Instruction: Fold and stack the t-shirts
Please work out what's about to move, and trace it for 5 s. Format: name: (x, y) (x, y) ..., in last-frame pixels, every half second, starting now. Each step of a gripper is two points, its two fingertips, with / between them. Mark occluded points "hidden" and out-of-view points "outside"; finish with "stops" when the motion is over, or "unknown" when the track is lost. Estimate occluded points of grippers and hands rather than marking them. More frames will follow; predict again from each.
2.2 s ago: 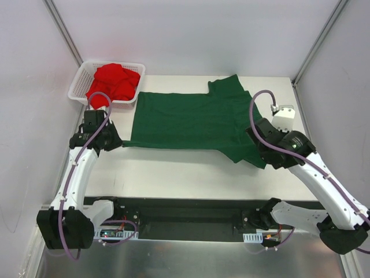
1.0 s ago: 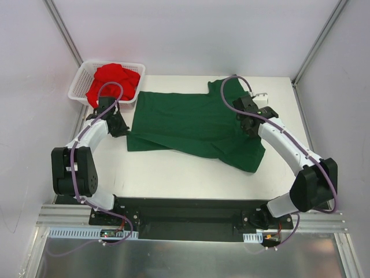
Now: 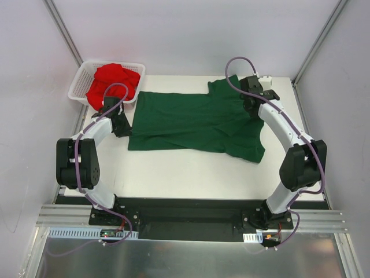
robot's left gripper: (130, 134)/(130, 133) (130, 133)/(130, 133) (130, 134)/(130, 134) (131, 134)/(132, 134) (131, 134)/(132, 134) (131, 128)/(132, 128) (123, 129)/(139, 123) (125, 130)/(143, 124) (129, 132)/(148, 127) (131, 137)/(149, 133) (129, 137)/(148, 134)
robot's right gripper: (266, 114)/(266, 114) (262, 114)/(262, 114) (261, 110)/(261, 110) (261, 106)/(261, 106) (259, 104)/(259, 104) (259, 102)/(259, 102) (258, 103)/(258, 103) (258, 104)/(258, 104) (256, 107)/(256, 107) (255, 106)/(255, 106) (255, 103)/(255, 103)

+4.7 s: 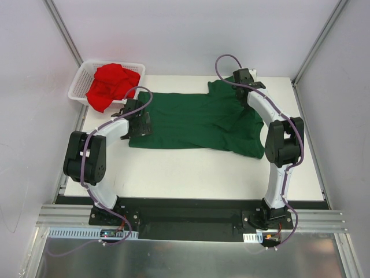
robot's right gripper: (255, 105)/(255, 105) (254, 102)/(254, 102) (252, 103)/(252, 103) (252, 96)/(252, 96) (251, 97)/(251, 97) (251, 95)/(251, 95) (251, 92)/(251, 92) (246, 94)/(260, 91) (247, 111)/(264, 112) (231, 129)/(244, 131) (220, 122)/(230, 124)

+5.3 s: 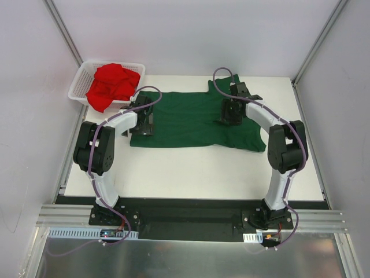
robot's right gripper: (220, 122)/(229, 124) (223, 123)/(232, 125) (223, 125)/(231, 127) (224, 124)/(230, 125) (228, 126)/(228, 126) (227, 119)/(227, 119) (225, 109)/(225, 109) (215, 111)/(222, 112) (227, 114)/(236, 116) (238, 141)/(248, 142) (246, 146)/(257, 149)

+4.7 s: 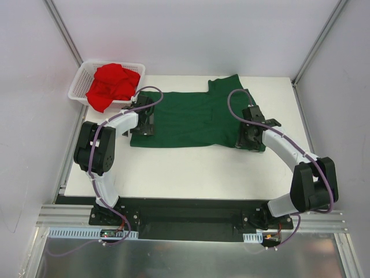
robot's left gripper: (128, 135)/(146, 135) (128, 135)/(146, 135) (124, 136)/(142, 135) (121, 137)/(139, 135) (121, 137)/(139, 135) (121, 137)/(139, 135) (121, 137)/(139, 135) (121, 137)/(139, 135) (121, 137)/(139, 135) stops
robot's right gripper: (239, 146)/(250, 148) (250, 147)/(260, 150) (248, 148)/(259, 152) (247, 152)/(258, 156) (249, 151)/(260, 155) (249, 145)/(259, 149) (252, 145)/(253, 146) (255, 147)/(255, 147) (260, 148)/(260, 148) (264, 143)/(264, 143) (265, 142)/(271, 144)

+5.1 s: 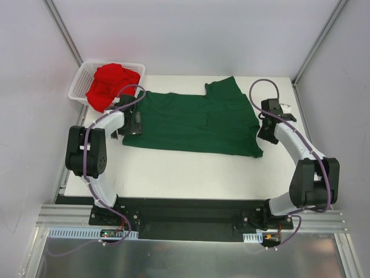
robot's left gripper: (118, 137)/(136, 135) (124, 131)/(143, 128) (132, 135)/(150, 133) (132, 136)/(150, 134) (131, 138)/(149, 136) (130, 141)/(148, 139) (132, 146)/(149, 143) (132, 138)/(151, 134) (134, 138)/(152, 134) (141, 142)/(158, 138) (147, 144)/(163, 140)
robot's right gripper: (266, 138)/(272, 141) (249, 133)/(256, 136) (233, 142)/(240, 145) (233, 145)/(240, 148) (237, 148)/(244, 151) (237, 150)/(244, 153) (237, 154)/(245, 157) (238, 150)/(246, 153) (232, 146)/(239, 148) (227, 147)/(234, 150) (228, 153)/(235, 156)

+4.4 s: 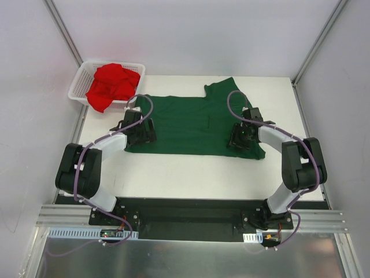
green t-shirt: (198, 122) (199, 125) (200, 128) (201, 129) (201, 129) (201, 129) (201, 129) (201, 129) (201, 129) (202, 129) (202, 132)
robot's left gripper: (138, 142)/(155, 138) (147, 142)/(163, 138) (144, 155)/(160, 150) (139, 162)/(156, 157) (137, 162)/(154, 157) (132, 160)/(149, 154) (133, 146)/(149, 140) (140, 149)/(156, 143) (148, 153)/(163, 148) stops
robot's right gripper: (227, 146)/(234, 149) (228, 152)/(235, 155) (226, 159)/(233, 161) (220, 156)/(228, 158) (222, 132)/(230, 133) (229, 142)/(237, 144) (229, 143)/(237, 145) (231, 144)/(238, 146) (232, 145)/(240, 147) (230, 147)/(238, 150) (232, 155)/(240, 158)

